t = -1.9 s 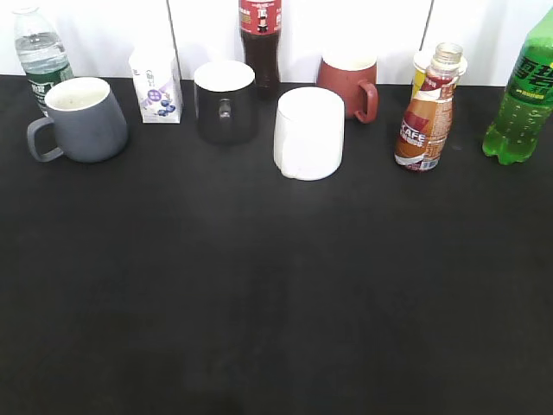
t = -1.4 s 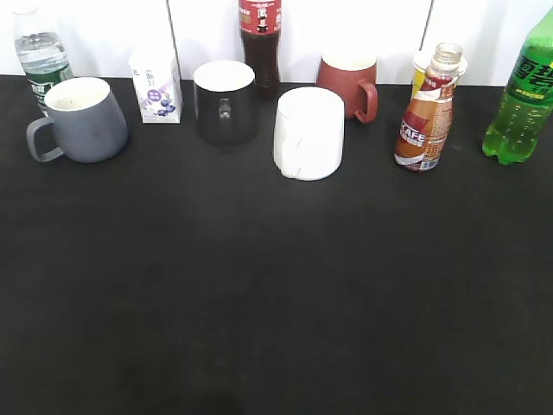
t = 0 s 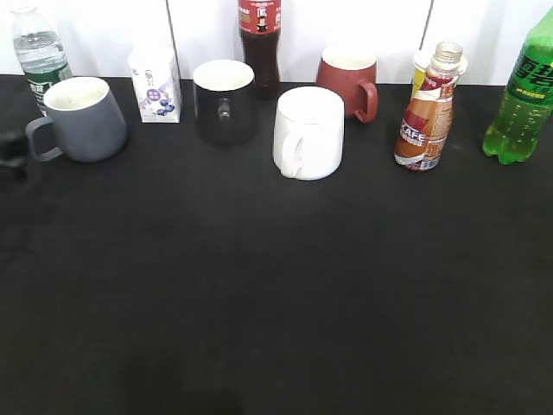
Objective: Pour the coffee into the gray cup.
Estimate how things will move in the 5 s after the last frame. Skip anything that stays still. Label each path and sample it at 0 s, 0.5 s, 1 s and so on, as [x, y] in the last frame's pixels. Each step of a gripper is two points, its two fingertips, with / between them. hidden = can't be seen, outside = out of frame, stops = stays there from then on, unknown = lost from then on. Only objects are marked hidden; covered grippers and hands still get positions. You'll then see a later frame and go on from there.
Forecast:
gray mug: [80, 119] [78, 118] [75, 114] [67, 120] [102, 151] [120, 164] stops
robot's left gripper: outside/[20, 142] [2, 135]/[36, 134] [34, 120]/[38, 120] [13, 114]/[16, 114] [56, 113]/[59, 114] [93, 125]/[96, 127] stops
robot's right gripper: outside outside outside outside outside outside outside [504, 145]/outside [423, 139]/[478, 136] [395, 133]/[439, 131] [392, 126]/[431, 124]

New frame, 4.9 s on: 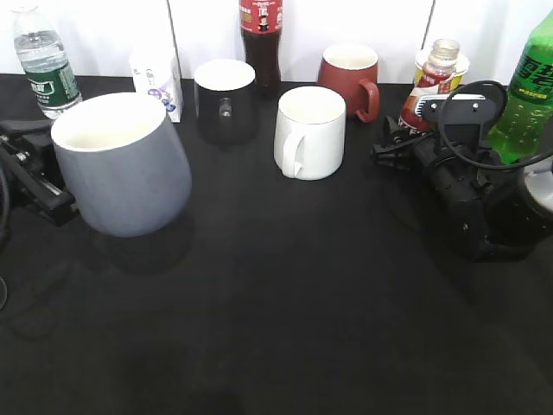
gray mug: [120, 164] [120, 165] [129, 180] [144, 210] [154, 227] [155, 223] stops
brown coffee bottle: [427, 104] [447, 87] [295, 36] [254, 68] [230, 93] [231, 97] [234, 83] stops
robot's left gripper: [93, 126]/[96, 127] [93, 126]/[96, 127] [106, 134]/[109, 136] [118, 149]/[120, 151] [138, 168]/[140, 171] [138, 166]/[141, 169] [139, 162]/[141, 165] stops
robot's right gripper: [392, 126]/[431, 125] [407, 125]/[450, 119] [259, 93]/[302, 63] [233, 120]/[259, 68] [241, 124]/[252, 65] [248, 101]/[252, 41] [259, 81]/[262, 20] [259, 77]/[261, 17] [259, 75]/[261, 14] stops

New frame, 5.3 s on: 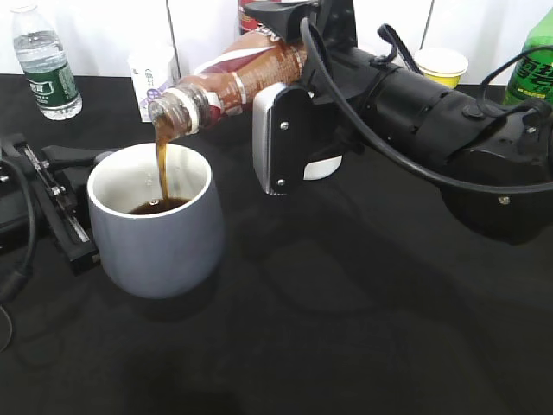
gray mug: [155, 220] [155, 221] [156, 222] [155, 219] [142, 199] [105, 159] [67, 119] [80, 117] [84, 121] stops
brown coffee bottle: [232, 80] [232, 81] [232, 81] [231, 77] [238, 64] [258, 45] [278, 25] [282, 22] [282, 22] [282, 22] hidden
robot's left gripper: [139, 160]/[142, 163] [139, 160]/[142, 163] [139, 161]/[142, 164] [139, 161]/[142, 164] [131, 151]/[134, 153] [114, 135]/[117, 137] [17, 107]/[21, 107] [43, 96]/[46, 97] [42, 110]/[58, 113] [7, 129]/[26, 133] [16, 96]/[38, 104]
robot's right gripper: [259, 72]/[259, 11] [260, 71]/[259, 11] [261, 70]/[258, 11] [260, 66]/[258, 6] [254, 67]/[264, 4] [236, 50]/[283, 24] [237, 57]/[283, 32] [237, 57]/[283, 33] [237, 57]/[283, 33] [238, 56]/[284, 32] outside

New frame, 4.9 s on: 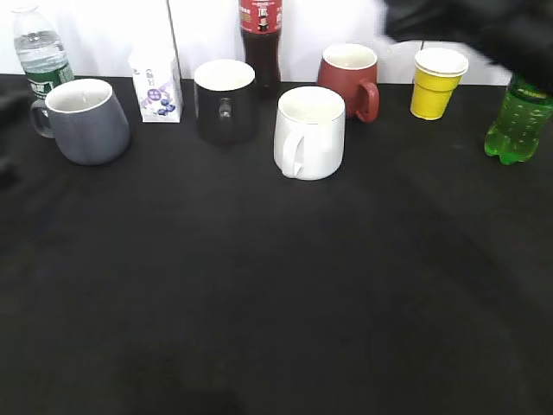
brown coffee bottle: hidden [457, 20] [446, 49] [436, 79] [426, 108] stops
robot's left gripper: outside/[17, 102] [35, 102]/[56, 110] [42, 106]/[63, 115] [42, 102]/[63, 112] [42, 102]/[63, 112] outside/[11, 112] outside outside stops
robot's right gripper: outside [419, 56]/[465, 50] [396, 114]/[436, 110] [392, 129]/[431, 126] [404, 139]/[451, 135] [432, 149]/[483, 142] [445, 219]/[497, 210] outside outside stops

